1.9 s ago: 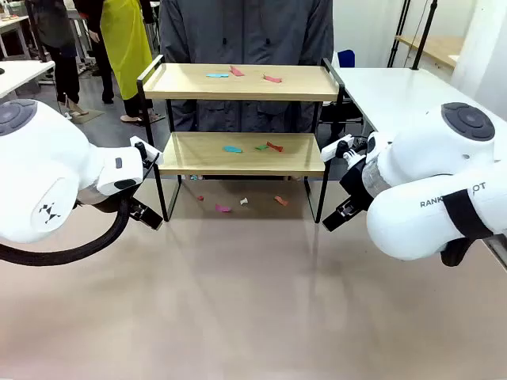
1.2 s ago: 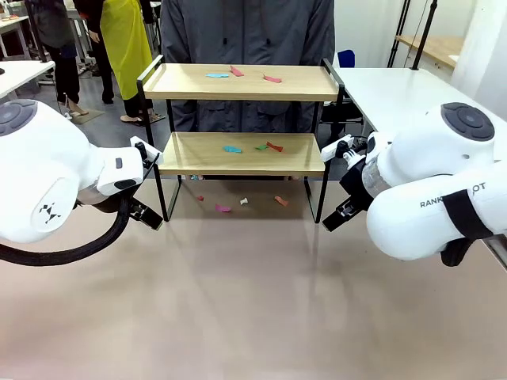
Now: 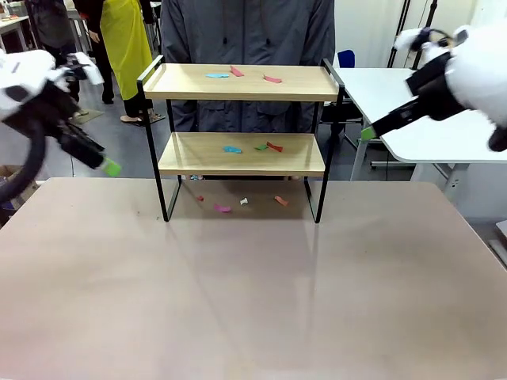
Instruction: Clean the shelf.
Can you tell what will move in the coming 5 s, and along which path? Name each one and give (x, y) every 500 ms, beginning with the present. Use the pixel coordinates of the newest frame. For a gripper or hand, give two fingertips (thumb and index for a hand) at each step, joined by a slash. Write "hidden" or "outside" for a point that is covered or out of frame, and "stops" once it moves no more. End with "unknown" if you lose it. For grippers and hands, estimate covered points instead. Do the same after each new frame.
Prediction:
turquoise microfiber duster: (194, 168) (194, 168) (194, 168) (194, 168) (194, 168) (194, 168) (192, 160) (188, 141) (170, 114) (133, 100) (121, 98)
hand on the left: (201, 169)/(200, 177) (201, 169)/(200, 177) (201, 169)/(200, 177) (201, 169)/(200, 177) (201, 169)/(200, 177) (201, 169)/(200, 177) outside outside (162, 118)/(158, 132) (117, 102)/(125, 124) (102, 98)/(114, 126)
robot's left gripper: (112, 172)/(100, 152) (59, 163)/(60, 144) (58, 165)/(58, 146) (44, 163)/(50, 145) (17, 166)/(33, 143) (9, 164)/(32, 142) stops
robot's right gripper: (393, 124)/(367, 134) (432, 136)/(418, 145) (431, 142)/(419, 151) (438, 140)/(432, 146) (449, 136)/(449, 143) (452, 133)/(453, 141) stops

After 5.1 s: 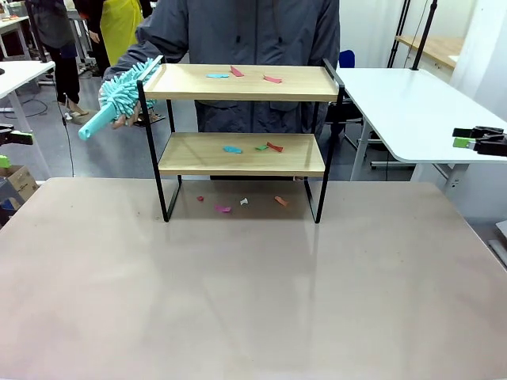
turquoise microfiber duster: (120, 98) (122, 98) (120, 99) (118, 101) (119, 101) (118, 101) (117, 102) (116, 104) stops
hand on the left: (101, 98)/(113, 127) (104, 98)/(116, 127) (100, 100)/(113, 129) (98, 102)/(111, 130) (100, 103)/(113, 132) (96, 103)/(111, 132) (95, 104)/(109, 133) (96, 105)/(109, 135) stops
robot's left gripper: (9, 163)/(32, 141) (9, 163)/(32, 141) (8, 157)/(31, 135) (21, 90)/(32, 75) (88, 99)/(66, 90) (103, 110)/(74, 102) (102, 119)/(71, 107) (109, 128)/(74, 118) (109, 135)/(74, 128) (111, 138)/(84, 132) (102, 140)/(92, 138)

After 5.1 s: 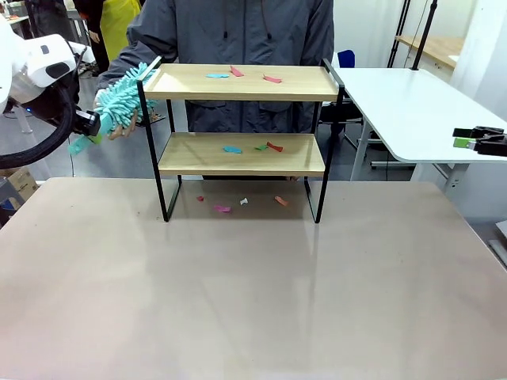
turquoise microfiber duster: (115, 108) (119, 112) (122, 116) (104, 126) (58, 153) (12, 180) (12, 238) (26, 234) (30, 230) stops
hand on the left: (95, 108)/(109, 138) (101, 115)/(109, 140) (109, 127)/(112, 144) outside outside (200, 169)/(197, 178) (200, 169)/(197, 178) (200, 169)/(197, 178) (204, 161)/(201, 171) (228, 114)/(221, 124) (249, 53)/(245, 62)
robot's left gripper: (100, 140)/(93, 138) (98, 140)/(93, 139) (99, 141)/(94, 140) (97, 141)/(92, 140) outside outside outside outside outside stops

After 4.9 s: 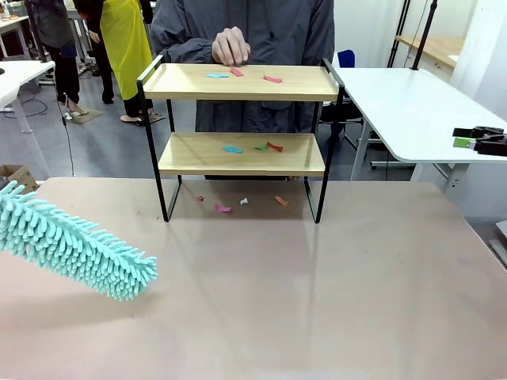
turquoise microfiber duster: (29, 230) (29, 230) (29, 230) (32, 229) (102, 151) (192, 77) (247, 48) (252, 17) (307, 35) (323, 53) (329, 69)
hand on the left: (249, 52)/(245, 61) (251, 58)/(246, 66) (252, 59)/(246, 66) (251, 59)/(246, 66) (249, 58)/(245, 65) (246, 72)/(238, 80) (240, 108)/(227, 118) (202, 169)/(197, 177) stops
robot's left gripper: outside outside outside outside outside (116, 0)/(114, 1) (215, 50)/(206, 48) (211, 29)/(203, 27) (305, 50)/(295, 50) (326, 71)/(317, 71) (334, 91)/(326, 92)

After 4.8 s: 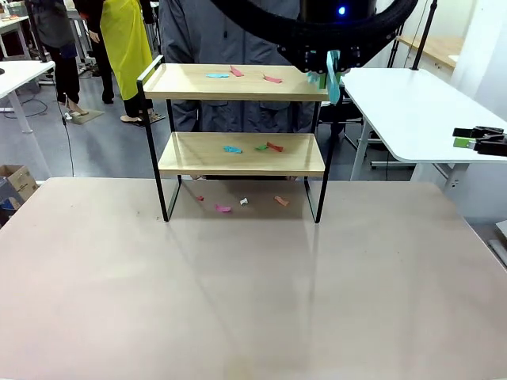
turquoise microfiber duster: (330, 63) (328, 78) (279, 74) (231, 70) (182, 66) (151, 46) (133, 45) (171, 21) (184, 23) (183, 96) (122, 176)
light blue paper scrap: (218, 75) (218, 75) (198, 76) (177, 77) (157, 78) (173, 175) (180, 215) stops
pink paper scrap: (236, 71) (236, 71) hidden hidden hidden (69, 183) (52, 216) (46, 227) stops
pink paper scrap: (273, 78) (273, 78) hidden hidden hidden (140, 218) (140, 218) (140, 218) (140, 218) (140, 218) hidden
robot's left gripper: (334, 82)/(325, 82) (331, 103)/(323, 103) (325, 101)/(318, 101) (275, 91)/(268, 91) (180, 88)/(173, 87) (121, 62)/(113, 60) (128, 62)/(119, 59) (157, 32)/(149, 30) (125, 14)/(120, 15) (108, 68)/(109, 66) (42, 160)/(44, 155)

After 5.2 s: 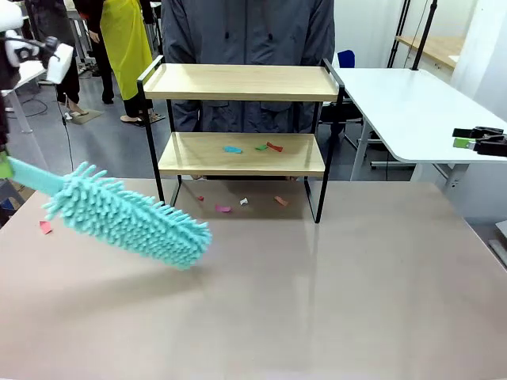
turquoise microfiber duster: (83, 199) (77, 201) (79, 202) (79, 202) (79, 202) (79, 202) (85, 200) (99, 194) (113, 189) (175, 196) (218, 206)
hand on the left: (204, 169)/(200, 177) (204, 169)/(200, 177) (205, 169)/(202, 178) (215, 171)/(212, 180) (235, 176)/(231, 183) (256, 180)/(251, 186) (268, 183)/(263, 188) (268, 183)/(263, 188) (268, 183)/(263, 188) outside outside
robot's left gripper: (7, 175)/(10, 170) (0, 179)/(3, 175) (1, 178)/(4, 174) (1, 178)/(4, 174) (1, 178)/(4, 174) (1, 178)/(4, 174) (1, 178)/(4, 174) (1, 178)/(4, 174) (31, 177)/(32, 173) (125, 197)/(123, 194) (187, 222)/(182, 220)

